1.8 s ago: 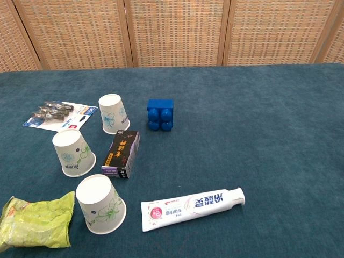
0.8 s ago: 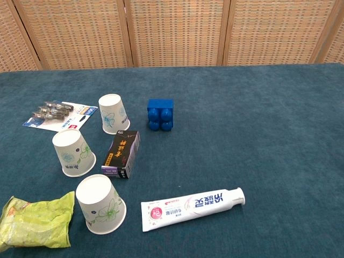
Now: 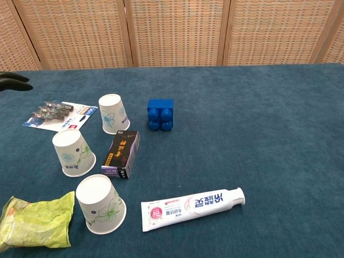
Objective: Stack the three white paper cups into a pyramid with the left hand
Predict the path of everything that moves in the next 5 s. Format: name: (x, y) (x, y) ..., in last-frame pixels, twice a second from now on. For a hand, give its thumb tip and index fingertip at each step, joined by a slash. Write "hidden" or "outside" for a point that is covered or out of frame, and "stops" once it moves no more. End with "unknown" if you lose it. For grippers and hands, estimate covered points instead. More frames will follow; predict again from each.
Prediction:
white paper cup with green flower: (101, 204) (101, 204) (101, 204) (101, 204) (99, 206) (97, 202) (84, 162) (44, 116) (15, 114) (17, 134) (29, 145)
left robot hand: (0, 162)/(32, 88) (12, 192)/(78, 113) (47, 198)/(105, 137) (67, 207)/(120, 158) (71, 213)/(114, 175) (73, 208)/(105, 177) (60, 167)/(89, 137) (20, 118)/(42, 89) (0, 118)/(11, 90) (3, 137)/(17, 111) (12, 147)/(31, 123)

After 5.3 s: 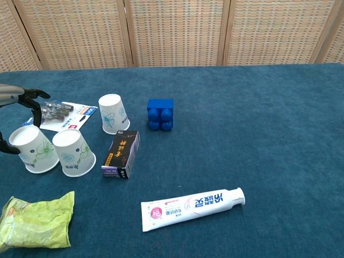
white paper cup with blue flower: (113, 114) (113, 114) (113, 114) (113, 114) (113, 114) (113, 114) (113, 114) (112, 118) (107, 116) (100, 96) (74, 75)
left robot hand: (19, 152)/(37, 127) (20, 152)/(39, 126) (17, 149)/(48, 107) (10, 101)/(41, 56) (63, 101)/(85, 64) (95, 110)/(113, 77) (103, 122)/(116, 94) (103, 125)/(114, 98) (100, 122)/(109, 96) (92, 103)/(101, 75) (62, 83)/(78, 52)

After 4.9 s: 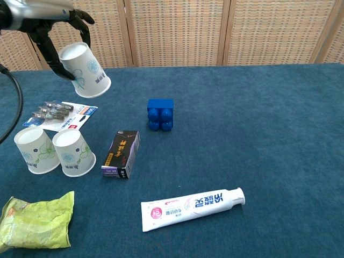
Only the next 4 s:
white paper cup with blue flower: (84, 70) (33, 91) (24, 110) (27, 118) (33, 120) (37, 119) stops
left robot hand: (74, 78)/(88, 47) (13, 100)/(37, 70) (4, 118)/(30, 90) (11, 126)/(35, 99) (20, 128)/(42, 101) (22, 125)/(49, 92) (19, 98)/(57, 61) (18, 6)/(56, 0) outside

